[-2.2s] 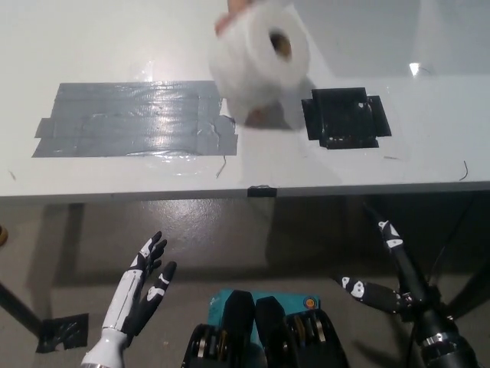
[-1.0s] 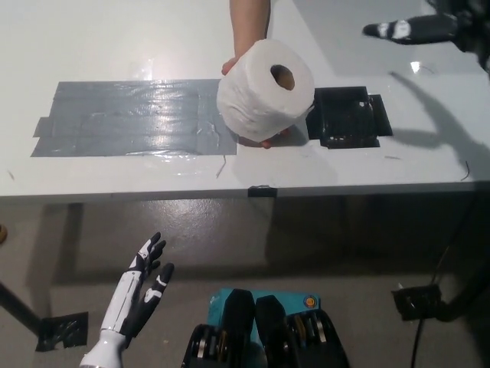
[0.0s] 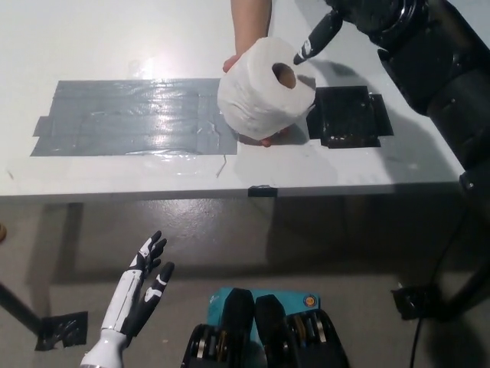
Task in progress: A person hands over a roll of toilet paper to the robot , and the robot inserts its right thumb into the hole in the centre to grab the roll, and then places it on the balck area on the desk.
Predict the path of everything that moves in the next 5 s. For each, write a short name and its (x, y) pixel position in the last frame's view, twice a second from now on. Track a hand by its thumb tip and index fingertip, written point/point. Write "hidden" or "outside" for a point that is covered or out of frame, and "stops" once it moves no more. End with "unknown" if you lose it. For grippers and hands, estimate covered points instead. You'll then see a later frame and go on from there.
white toilet paper roll: (266, 88) (266, 89) (267, 90) (267, 91) (267, 92) (268, 93) (269, 94) (266, 93) (256, 90) (255, 96) (264, 96)
left robot hand: (171, 264)/(159, 232) (171, 263)/(160, 231) (171, 261)/(160, 229) (171, 258)/(161, 227) (173, 259)/(162, 226) (173, 259)/(162, 227) (174, 259)/(162, 226) (175, 258)/(162, 223) (179, 256)/(166, 220) (181, 249)/(167, 212) (180, 239)/(167, 202)
right robot hand: (296, 62)/(295, 0) (303, 61)/(301, 0) (300, 61)/(296, 0) (290, 71)/(284, 4) (289, 86)/(284, 15) (283, 93)/(280, 27) (281, 96)/(275, 31) (275, 93)/(270, 23) (261, 85)/(263, 17) (261, 90)/(273, 52) (278, 92)/(293, 58)
human hand: (225, 71)/(243, 136) (226, 69)/(242, 136) (228, 69)/(243, 136) (228, 69)/(243, 137) (229, 69)/(243, 137) (230, 69)/(243, 138) (231, 70)/(243, 139) (229, 69)/(242, 138) (221, 65)/(238, 136) (227, 64)/(237, 139) (234, 60)/(238, 140)

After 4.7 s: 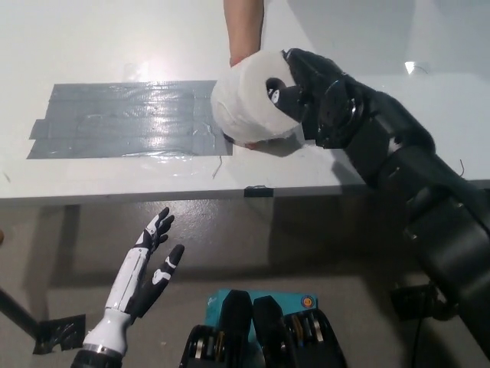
white toilet paper roll: (260, 97) (267, 95) (280, 75) (313, 30) (338, 37) (355, 74) (356, 100) (330, 104) stops
left robot hand: (181, 245)/(167, 208) (179, 235)/(167, 198) (178, 234)/(167, 197) (180, 231)/(167, 193) (180, 231)/(166, 193) (180, 233)/(166, 194) (180, 233)/(166, 195) (179, 233)/(166, 195) (179, 233)/(166, 195) (179, 222)/(169, 187) (182, 216)/(173, 182)
right robot hand: (269, 93)/(280, 54) (283, 91)/(301, 61) (301, 80)/(321, 74) (339, 35)/(356, 46) (366, 40)/(384, 39) (381, 68)/(396, 51) (379, 87)/(388, 62) (356, 69)/(364, 34) (355, 11)/(390, 0) (333, 74)/(368, 20) (312, 165)/(342, 80)
human hand: (231, 64)/(237, 140) (235, 57)/(238, 141) (227, 52)/(238, 136) (234, 52)/(258, 112) outside outside outside outside outside outside outside

